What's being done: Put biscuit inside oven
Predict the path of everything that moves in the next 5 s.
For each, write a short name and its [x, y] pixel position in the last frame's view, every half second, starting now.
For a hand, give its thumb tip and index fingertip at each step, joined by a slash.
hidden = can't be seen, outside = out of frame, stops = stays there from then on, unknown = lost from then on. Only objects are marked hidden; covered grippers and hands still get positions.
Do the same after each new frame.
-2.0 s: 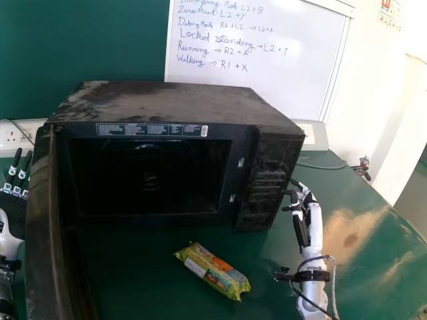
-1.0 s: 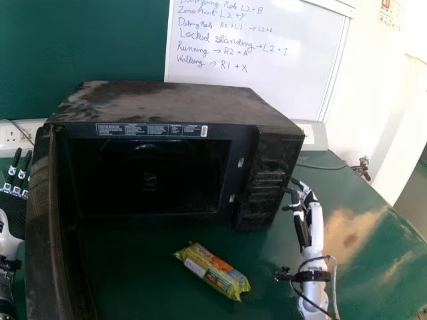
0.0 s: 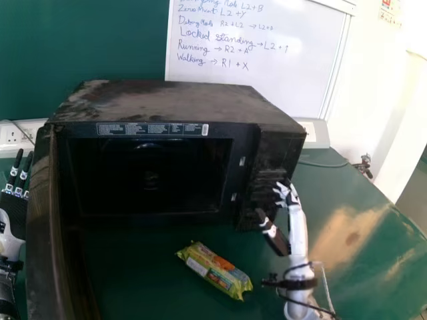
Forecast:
right robot hand: [258, 210]/[268, 186] [240, 219]/[258, 181] [234, 222]/[254, 181] [231, 221]/[249, 181] [229, 221]/[243, 182] [224, 234]/[238, 199] [217, 264]/[232, 233] [214, 269]/[232, 237] [211, 272]/[230, 240] [207, 273]/[223, 238] [204, 279]/[216, 243]

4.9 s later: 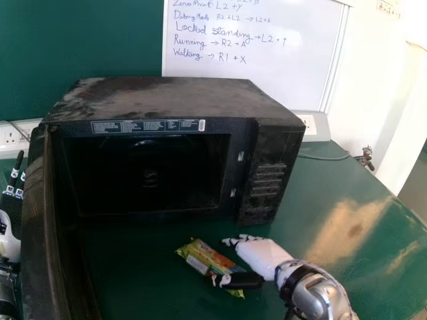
green biscuit packet: [214, 268] [214, 268] [214, 268] [216, 265] [217, 261] [217, 261] [217, 261] [217, 261] [218, 257] stops
right robot hand: [205, 278]/[217, 243] [202, 281]/[212, 244] [199, 284]/[209, 245] [212, 276]/[223, 242] [214, 276]/[232, 244] [213, 277]/[232, 245] [209, 280]/[227, 246] [208, 280]/[226, 246] [208, 271]/[225, 244] stops

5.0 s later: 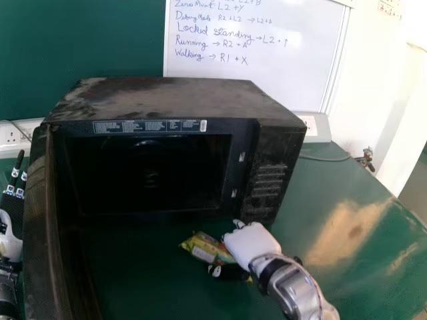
green biscuit packet: [218, 255] [218, 257] [218, 257] [219, 259] [220, 259] [218, 256] [216, 255] [215, 256] [216, 256] [215, 255] [214, 247]
right robot hand: [207, 268]/[223, 243] [204, 238]/[216, 227] [197, 234]/[207, 222] [202, 266]/[215, 237] [204, 281]/[220, 244] [203, 274]/[219, 239] [204, 266]/[218, 234] [204, 267]/[216, 236] [204, 267]/[219, 243] [203, 265]/[219, 242] [202, 255]/[219, 235]

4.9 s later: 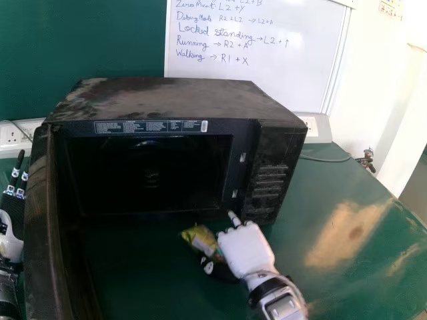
green biscuit packet: [213, 249] [215, 236] [216, 222] [208, 209] [198, 199] [187, 196] [177, 190] [170, 186] [167, 184] [165, 181] [159, 174]
right robot hand: [202, 257]/[218, 238] [203, 244]/[222, 224] [205, 231]/[225, 210] [197, 218]/[219, 199] [189, 211]/[211, 189] [178, 207]/[199, 185] [169, 201]/[189, 180] [161, 195]/[179, 174] [157, 192]/[175, 172] [156, 189]/[172, 170] [151, 183]/[167, 163]

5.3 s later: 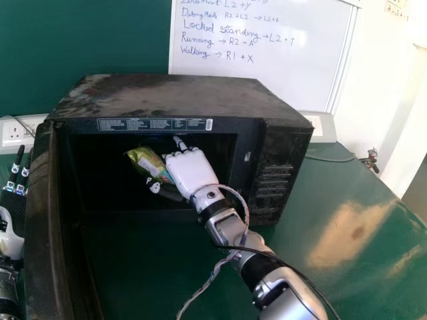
green biscuit packet: [155, 169] [156, 169] [157, 168] [158, 172] [159, 180] [160, 185] stops
right robot hand: [147, 179]/[163, 158] [148, 178]/[164, 157] [148, 177]/[165, 156] [145, 178]/[164, 152] [140, 180]/[162, 145] [139, 184]/[162, 143] [153, 196]/[171, 156] [170, 207]/[183, 168] [193, 213]/[203, 176] [229, 213]/[235, 184] [267, 201]/[267, 185]

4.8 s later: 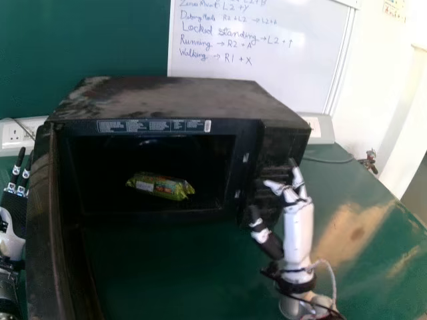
black microwave oven door: [57, 247] [57, 247] [57, 247] [57, 247] [57, 247] [61, 247] [95, 243] [133, 233] [149, 223] [154, 212] [161, 189]
left robot hand: [0, 197]/[23, 148] [0, 198]/[23, 149] [0, 199]/[22, 149] [0, 199]/[21, 149] [0, 200]/[18, 149] [0, 207]/[6, 148] [0, 218]/[5, 153] [1, 230]/[21, 160] [1, 222]/[53, 169] [10, 208]/[87, 185] [38, 209]/[105, 190]
right robot hand: [252, 207]/[257, 183] [289, 191]/[282, 188] [308, 191]/[293, 191] [317, 191]/[296, 195] [318, 194]/[294, 198] [316, 197]/[291, 200] stops

